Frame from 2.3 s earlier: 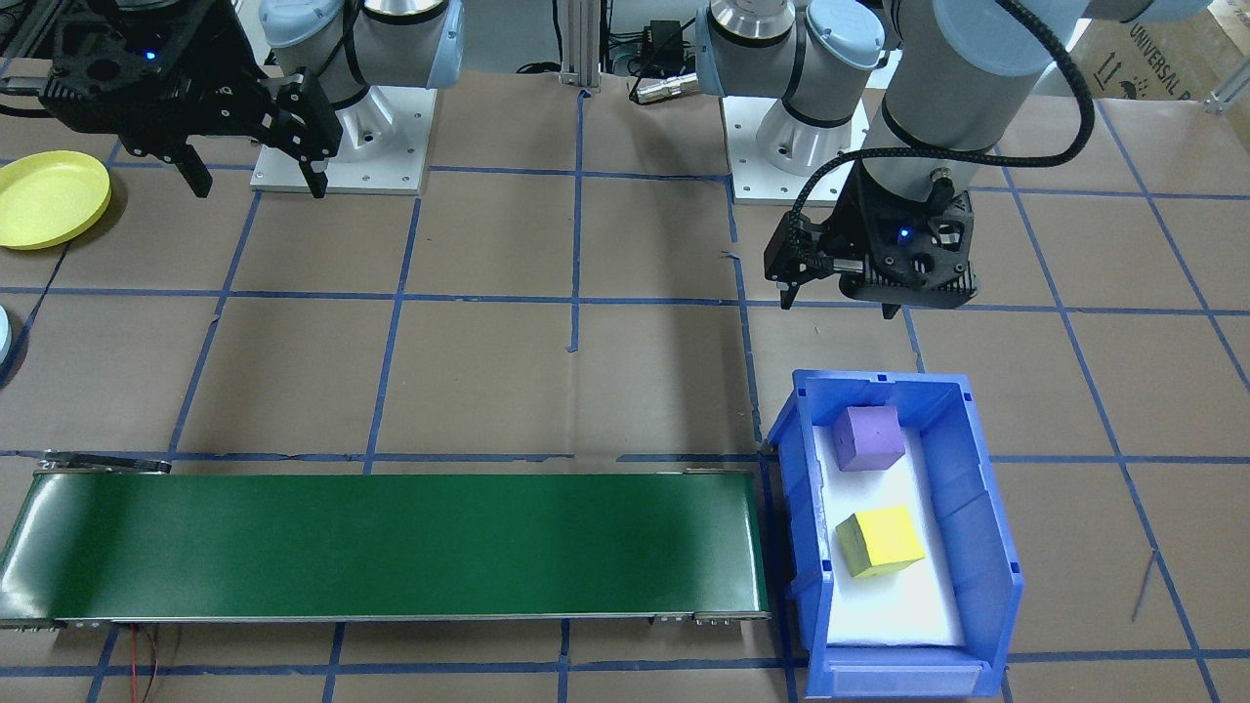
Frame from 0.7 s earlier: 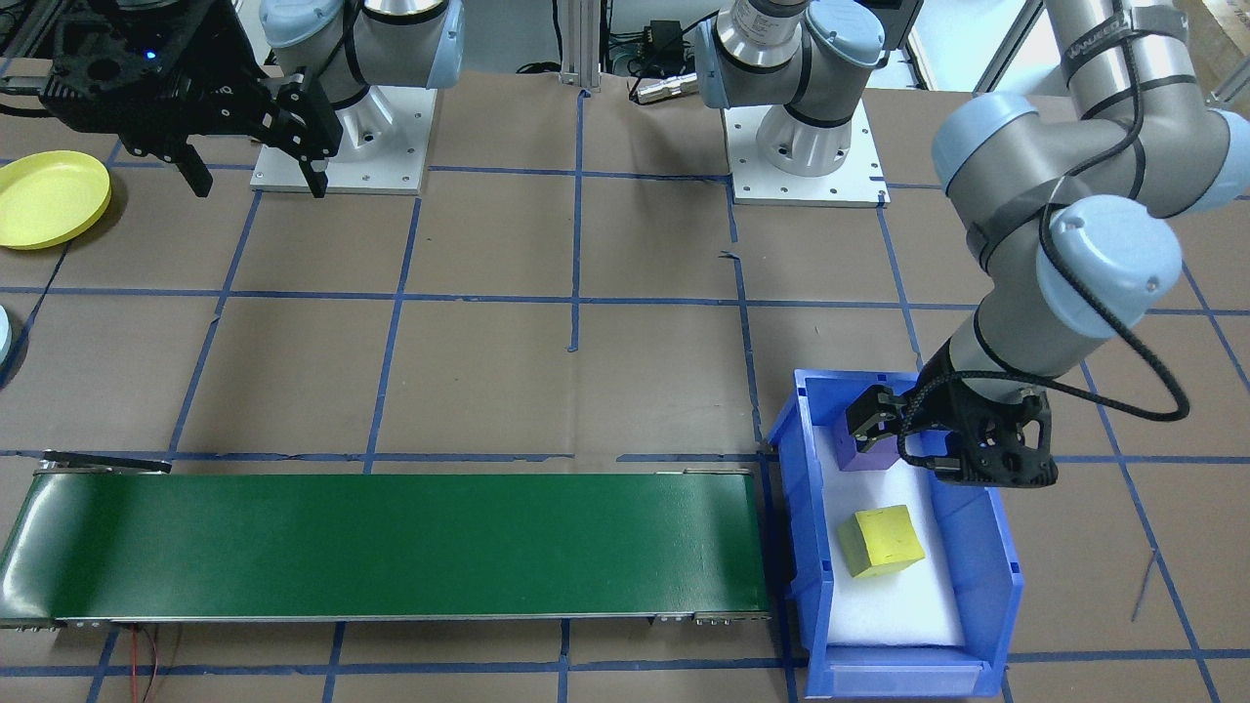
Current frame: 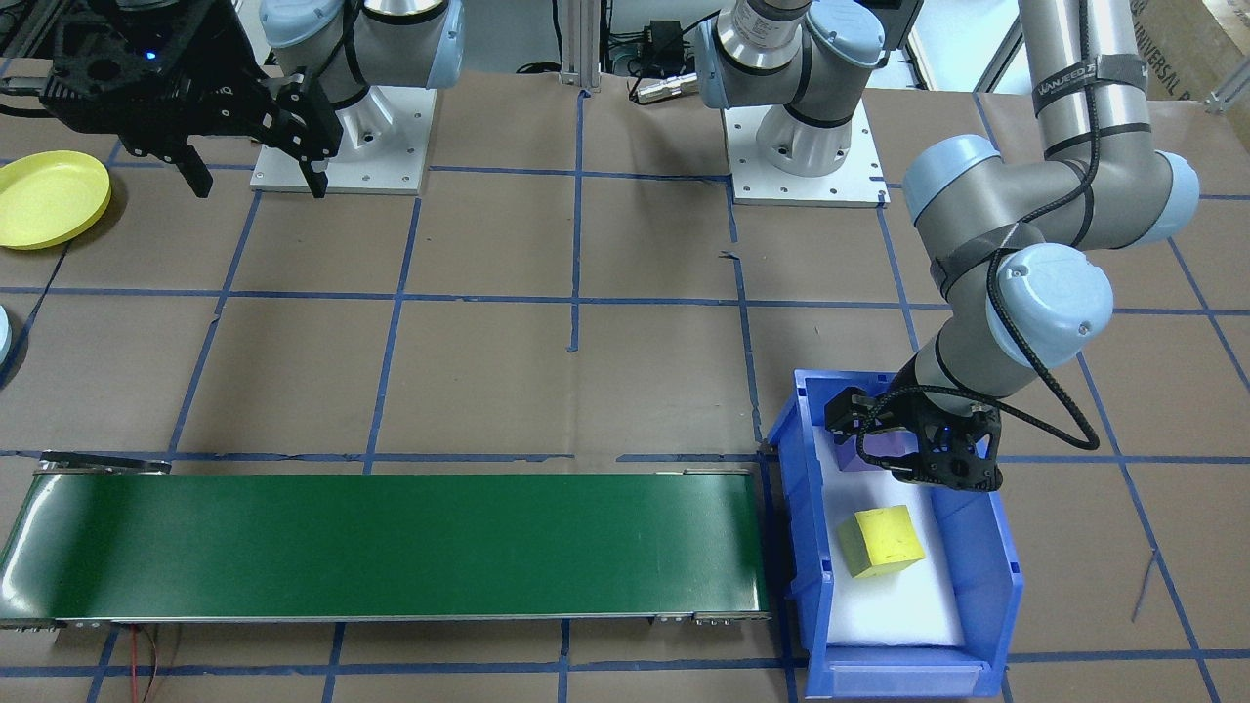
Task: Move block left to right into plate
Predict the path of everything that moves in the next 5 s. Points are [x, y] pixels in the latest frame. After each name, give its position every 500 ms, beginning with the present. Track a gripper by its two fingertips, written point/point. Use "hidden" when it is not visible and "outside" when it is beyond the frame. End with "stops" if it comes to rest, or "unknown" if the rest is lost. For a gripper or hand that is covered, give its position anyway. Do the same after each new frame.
purple block: [869, 437] [869, 437] [869, 437] [869, 437] [877, 442] [841, 443] [790, 442] [737, 471] [679, 530] [642, 542] [609, 543]
robot's left gripper: [920, 448]/[842, 439] [927, 444]/[848, 436] [917, 445]/[843, 439] [901, 439]/[836, 433] [883, 440]/[855, 438] [937, 441]/[904, 439] [892, 408]/[855, 403] [727, 467]/[692, 463] [725, 514]/[642, 506] [752, 521]/[661, 513] [887, 506]/[793, 506]
robot's right gripper: [317, 191]/[210, 190] [317, 191]/[210, 191] [317, 192]/[210, 191] [317, 192]/[210, 192] [317, 192]/[210, 192] [317, 192]/[210, 192] [317, 192]/[210, 192] [317, 192]/[210, 192] [317, 192]/[210, 192] [317, 192]/[209, 192] [293, 201]/[185, 200]

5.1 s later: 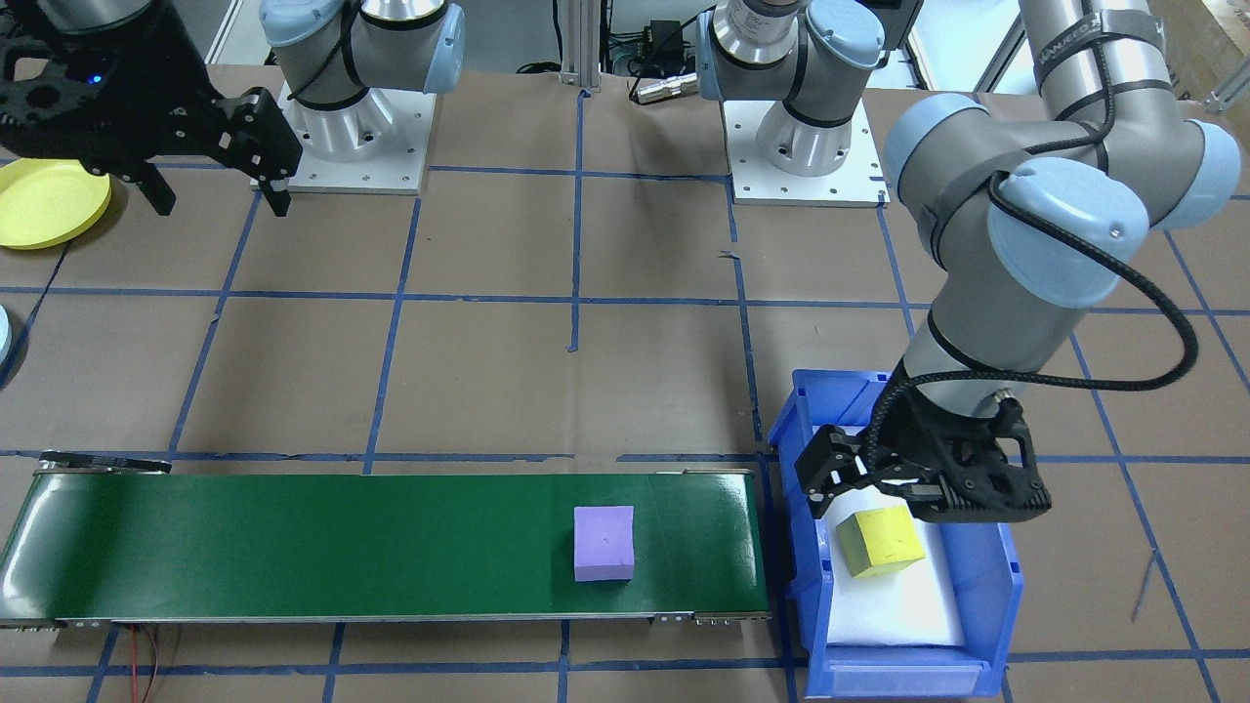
purple block: [603, 543] [572, 543] [541, 543] [508, 543] [473, 543] [439, 543] [406, 544] [372, 544] [340, 545] [308, 545] [277, 545]
yellow block: [881, 541] [881, 541] [880, 541] [877, 534] [878, 494] [866, 469] [802, 498] [738, 528] [686, 547] [655, 546] [624, 545]
robot's left gripper: [904, 509]/[811, 510] [960, 539]/[878, 545] [933, 561]/[862, 571] [873, 562]/[866, 563] [913, 540]/[903, 540] [857, 476]/[846, 476] [746, 485]/[736, 485] [759, 530]/[680, 531] [789, 529]/[703, 531] [843, 351]/[750, 354] [865, 274]/[771, 280]
robot's right gripper: [282, 208]/[175, 208] [182, 302]/[76, 310] [107, 368]/[2, 394] [79, 383]/outside [72, 375]/outside [62, 411]/outside [60, 430]/[0, 509] [69, 450]/[30, 529] [68, 472]/[41, 551] [67, 474]/[41, 554] [84, 471]/[57, 551]

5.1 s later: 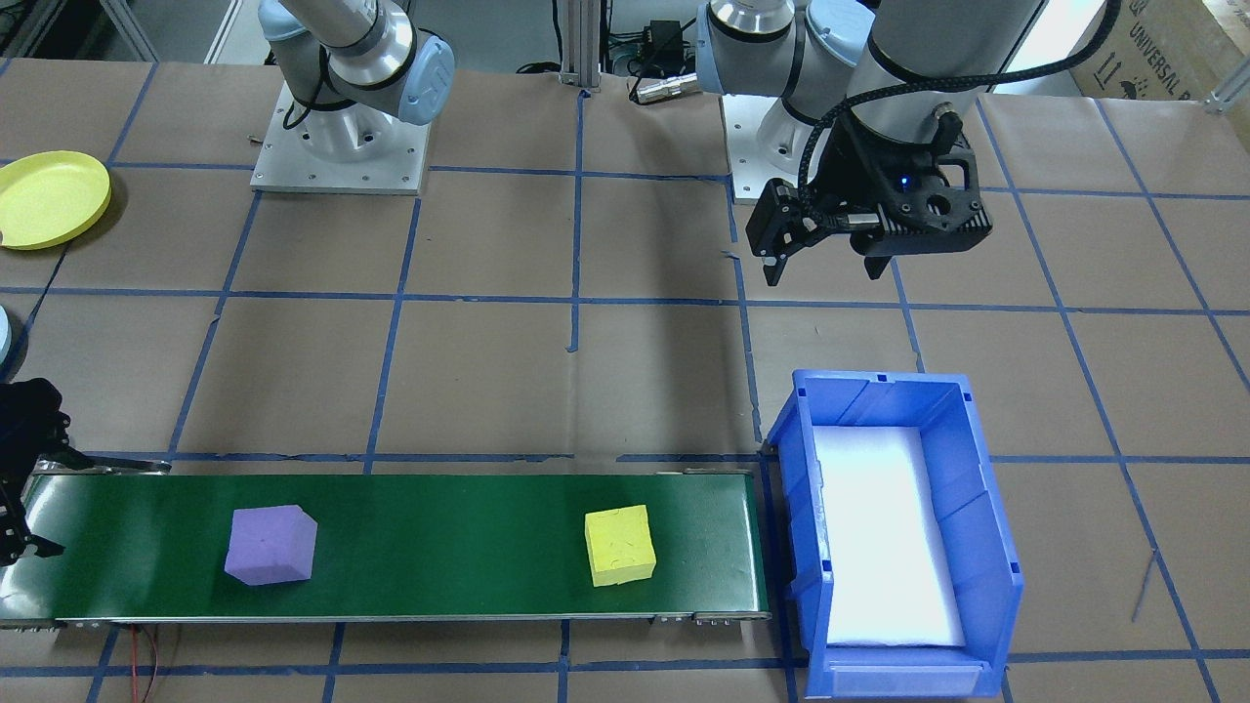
purple block: [271, 545] [239, 545] [206, 545] [174, 545] [143, 543] [92, 521] [18, 476] hidden hidden hidden hidden
yellow block: [619, 545] [588, 545] [557, 545] [526, 545] [493, 545] [461, 545] [429, 545] [396, 545] [364, 545] [332, 545] [299, 547]
robot's right gripper: [89, 471]/[61, 551] [99, 478]/[68, 559] [128, 486]/[95, 570] [144, 500]/[109, 584] [152, 520]/[127, 581] [132, 538]/[128, 548] [19, 497]/[14, 505] outside outside outside outside

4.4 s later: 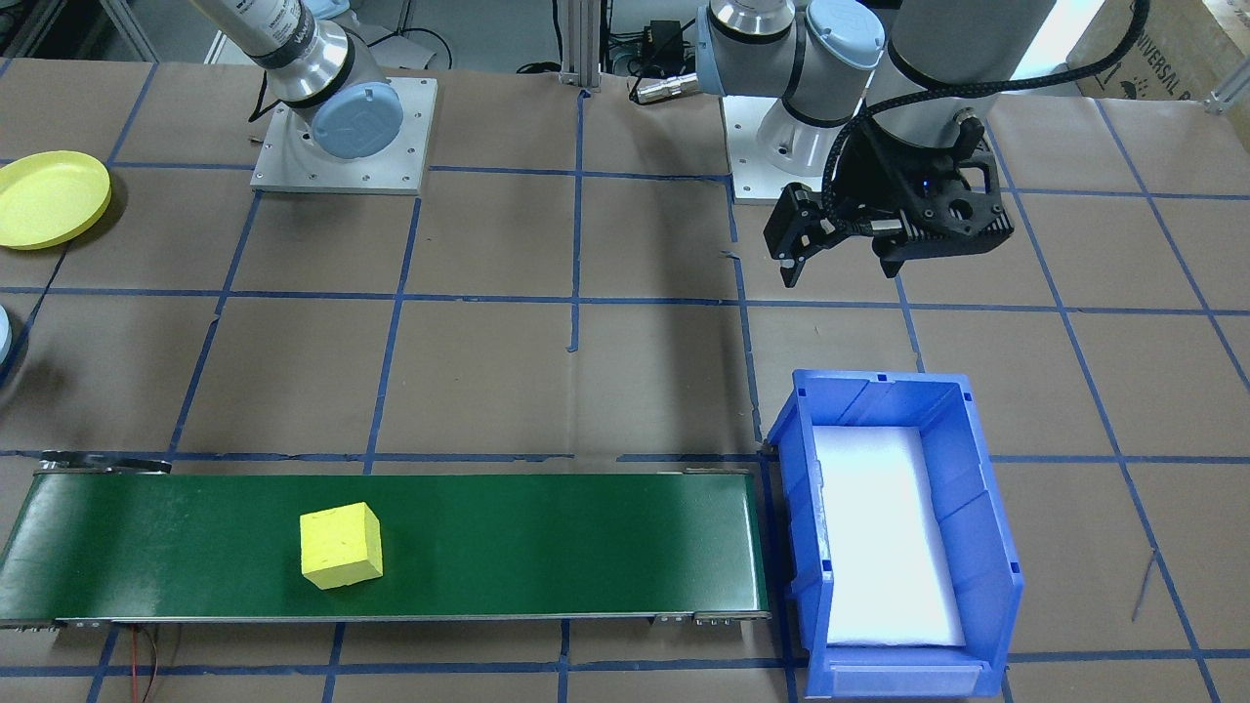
yellow block: [340, 545] [307, 547] [273, 547] [240, 547] [206, 547] [172, 547] [139, 546] [108, 543] [76, 540] [42, 434] [8, 305]
robot's right gripper: outside outside outside [23, 424]/outside [46, 475]/[14, 553] [81, 503]/[56, 581] [90, 512]/[68, 591] [100, 540]/[88, 586] [83, 551]/[82, 557] outside outside

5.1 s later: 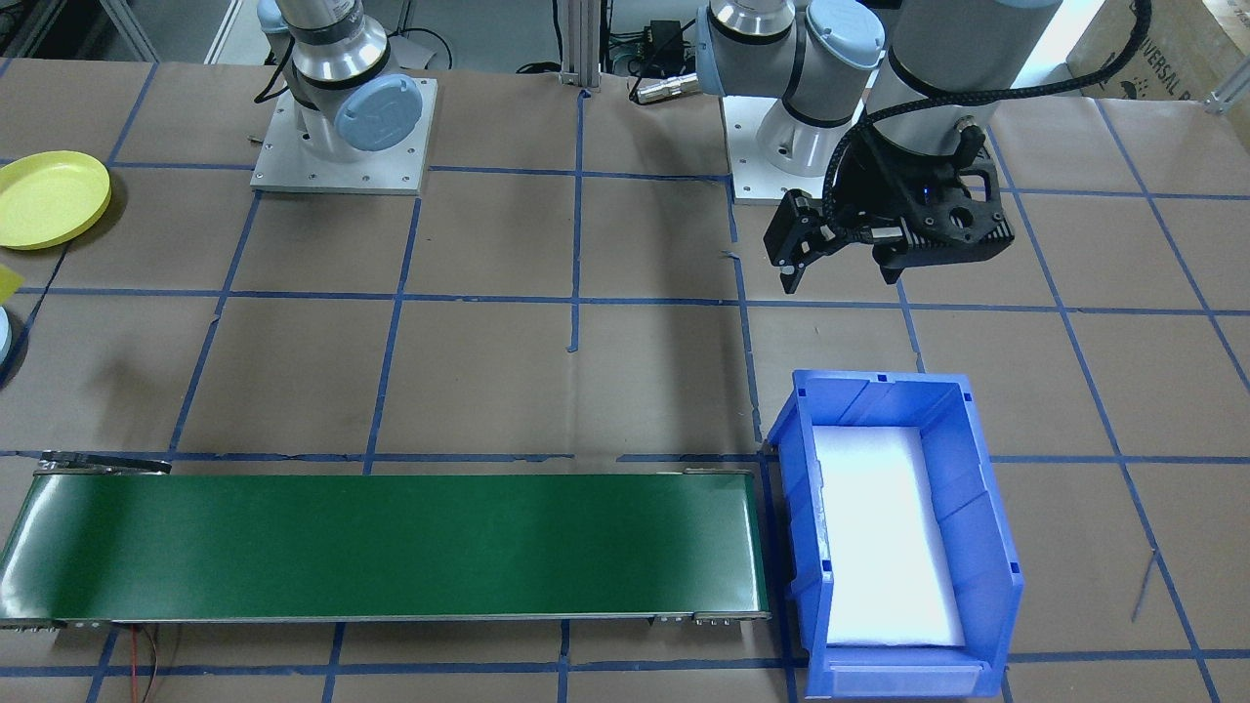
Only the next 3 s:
yellow block: [2, 283] [11, 232] [19, 181] [36, 172] [55, 177] [64, 180] hidden
robot's right gripper: outside [8, 209]/outside [39, 156]/outside [45, 152]/outside [1, 173]/outside outside [170, 308]/[64, 323]

